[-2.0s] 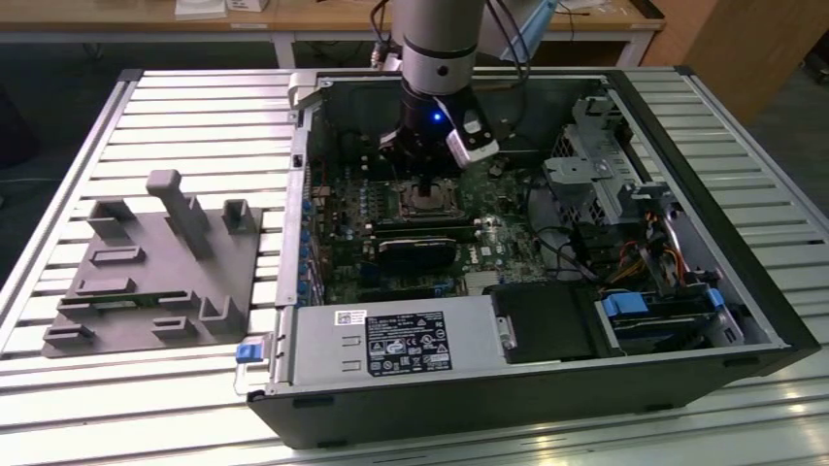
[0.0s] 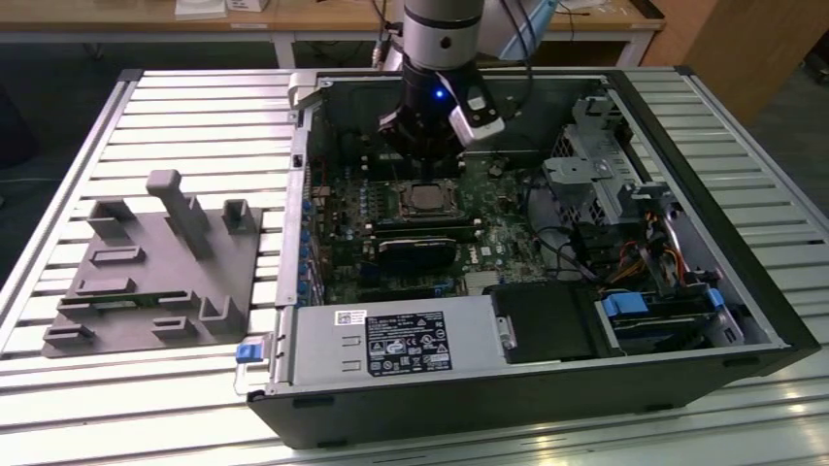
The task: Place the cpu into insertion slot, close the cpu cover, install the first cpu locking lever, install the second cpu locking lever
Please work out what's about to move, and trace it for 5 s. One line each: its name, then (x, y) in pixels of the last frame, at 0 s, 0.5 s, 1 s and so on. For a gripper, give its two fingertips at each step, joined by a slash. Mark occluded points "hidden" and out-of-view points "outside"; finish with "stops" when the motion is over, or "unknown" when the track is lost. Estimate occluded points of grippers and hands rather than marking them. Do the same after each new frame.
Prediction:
gripper: (427, 186)/(427, 186) (428, 181)/(427, 181) (428, 178)/(428, 178) (426, 179)/(425, 179) (417, 179)/(416, 179) (406, 180)/(406, 180) (395, 181)/(395, 181) (389, 176)/(389, 176) (384, 169)/(384, 169) (381, 160)/(381, 160) (381, 158)/(380, 158)

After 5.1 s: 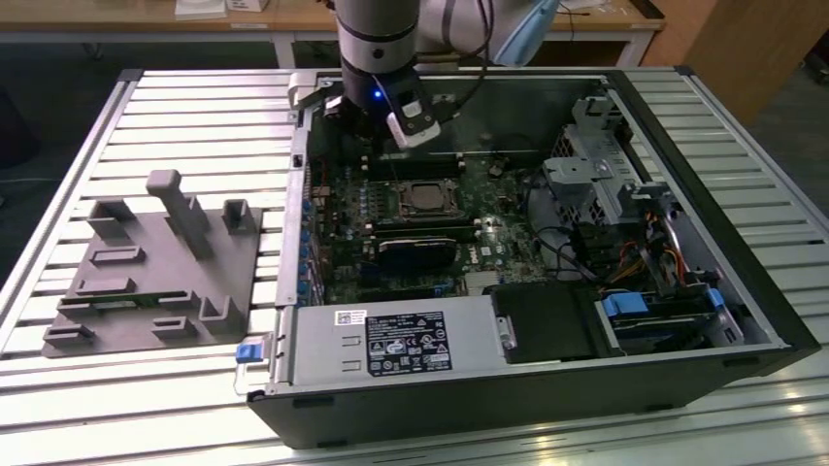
metal cpu locking lever: (394, 170) (394, 170) (397, 168) (403, 166) (416, 170) stops
gripper: (381, 159)/(380, 159) (382, 161)/(382, 161) (389, 162)/(388, 162) (401, 161)/(401, 161) (414, 161)/(413, 161) (423, 161)/(423, 161) (424, 161)/(423, 161) (426, 162)/(425, 162) (427, 164)/(427, 164) stops

